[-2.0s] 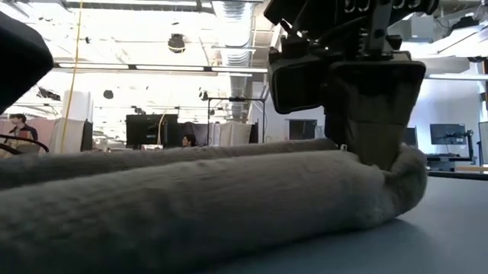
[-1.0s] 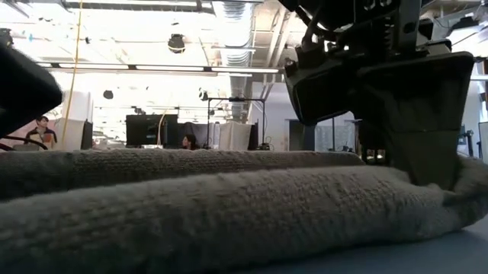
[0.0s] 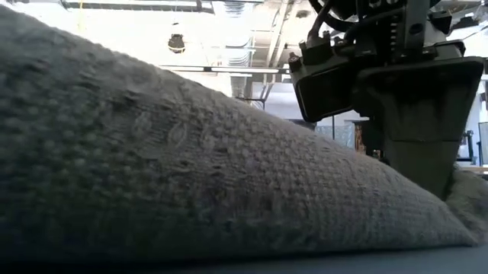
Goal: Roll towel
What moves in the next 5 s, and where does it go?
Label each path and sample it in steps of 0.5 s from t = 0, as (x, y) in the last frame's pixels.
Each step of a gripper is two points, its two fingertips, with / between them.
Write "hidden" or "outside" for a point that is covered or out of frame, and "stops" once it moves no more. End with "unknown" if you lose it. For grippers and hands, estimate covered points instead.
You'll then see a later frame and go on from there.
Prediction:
grey woven towel: (183, 164) (182, 162) (180, 161) (183, 165) (191, 177) (198, 186) (198, 186) (198, 190) (210, 181) (211, 182) (198, 167)
right gripper: (427, 213)/(404, 202) (423, 213)/(403, 201) (418, 212)/(401, 200) (417, 183)/(413, 168) (420, 113)/(446, 89) (434, 69)/(480, 49) (392, 122)/(477, 131) (390, 184)/(476, 221) (426, 201)/(486, 212) (469, 207)/(448, 203) (481, 217)/(439, 205)

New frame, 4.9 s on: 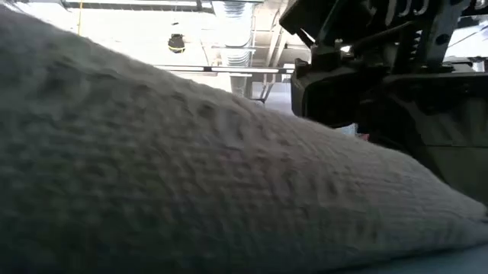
grey woven towel: (198, 167) (198, 167) (198, 167) (198, 167) (199, 170) (206, 186) (221, 216) (224, 212) (236, 205) stops
left gripper: outside outside outside outside (1, 64)/(78, 92) (5, 143)/(53, 141) (4, 234)/(50, 202) (6, 235)/(50, 202) (4, 240)/(49, 203) (0, 242)/(45, 204) (0, 242)/(44, 204)
right gripper: (480, 217)/(438, 205) (484, 217)/(442, 205) (484, 217)/(442, 205) (483, 217)/(441, 205) (480, 217)/(438, 205) (477, 216)/(434, 203) (461, 204)/(419, 190) (438, 161)/(404, 152) (454, 94)/(433, 79) (486, 96)/(486, 90) (474, 100)/(486, 102)

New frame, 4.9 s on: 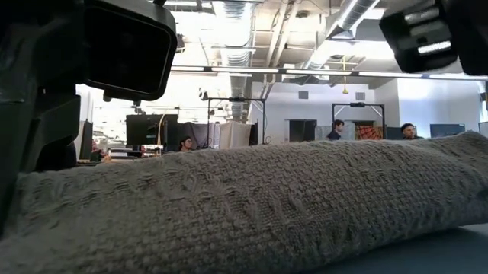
grey woven towel: (236, 205) (236, 207) (219, 213) (200, 207) (206, 190) (229, 177) (233, 202) (200, 213) (164, 201) (210, 198) (210, 198)
left gripper: (0, 242)/(44, 204) (0, 242)/(44, 204) (0, 231)/(37, 203) (0, 206)/(35, 190) (0, 183)/(42, 171) outside (0, 186)/(8, 186) (0, 193)/(13, 188) (2, 202)/(23, 190) (8, 205)/(38, 190) outside
right gripper: (480, 84)/(486, 84) (446, 166)/(486, 175) (404, 193)/(470, 220) (388, 196)/(435, 230) (400, 197)/(432, 223) (419, 205)/(465, 221) (484, 217)/(442, 205) (415, 204)/(387, 195) (329, 190)/(320, 183) (356, 202)/(350, 189) (353, 203)/(349, 190)

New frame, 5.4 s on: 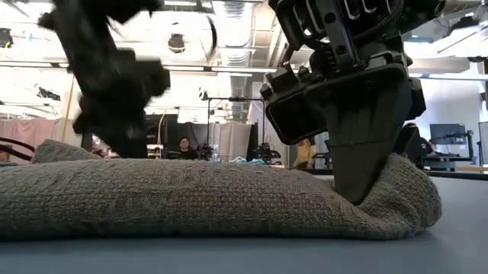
grey woven towel: (210, 198) (180, 188) (151, 179) (152, 180) (151, 180) (151, 180) (152, 181) (154, 183) (158, 182) (163, 183) (168, 185)
left gripper: (126, 164)/(141, 164) (126, 164)/(143, 163) (126, 164)/(145, 162) (139, 133)/(158, 128) outside outside (87, 171)/(110, 164) (81, 208)/(101, 190) (89, 203)/(102, 188) (88, 203)/(98, 188) (80, 205)/(91, 190)
right gripper: (354, 204)/(350, 190) (306, 193)/(309, 183) (258, 183)/(268, 175) (262, 184)/(271, 176) (258, 184)/(268, 177) (259, 184)/(269, 177) (261, 184)/(270, 177) (267, 180)/(276, 173) (282, 169)/(290, 163) (296, 136)/(305, 131) (302, 97)/(307, 91)

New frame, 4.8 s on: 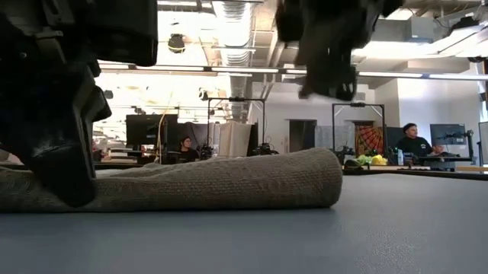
grey woven towel: (168, 185) (168, 185) (168, 185) (164, 189) (175, 196) (199, 206) (216, 212) (211, 208) (205, 203) (205, 200) (211, 199)
left gripper: (79, 205)/(91, 190) (81, 205)/(91, 190) (82, 206)/(92, 190) (86, 207)/(95, 190) (61, 209)/(78, 192) (27, 209)/(58, 196) (6, 209)/(47, 199) (35, 208)/(72, 199) (65, 208)/(98, 199) (84, 210)/(114, 201) (77, 217)/(109, 206)
right gripper: (303, 97)/(314, 92) (300, 97)/(295, 91) (304, 159)/(284, 146) (296, 201)/(282, 180) (328, 204)/(320, 184) (345, 194)/(333, 181) (357, 186)/(343, 179) (353, 186)/(340, 179) (348, 186)/(337, 179) (349, 179)/(339, 172) (355, 136)/(364, 116)

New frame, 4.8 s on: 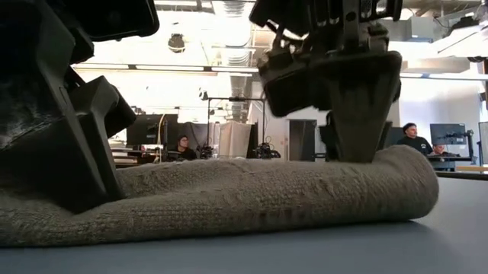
grey woven towel: (210, 200) (213, 198) (213, 198) (191, 207) (211, 206) (211, 196) (191, 196) (187, 191) (187, 186) (187, 190) (187, 196)
left gripper: (85, 215)/(116, 204) (65, 220)/(99, 209) (65, 220)/(99, 209) (17, 233)/(48, 222) (17, 129)/(52, 150) (31, 135)/(55, 139) (7, 178)/(26, 174) outside outside outside outside
right gripper: (355, 167)/(343, 162) (355, 89)/(396, 47) (378, 137)/(445, 146) (357, 178)/(384, 206) (385, 174)/(434, 217) (382, 158)/(368, 159) (348, 177)/(327, 168) (338, 188)/(323, 178) (336, 192)/(324, 181) stops

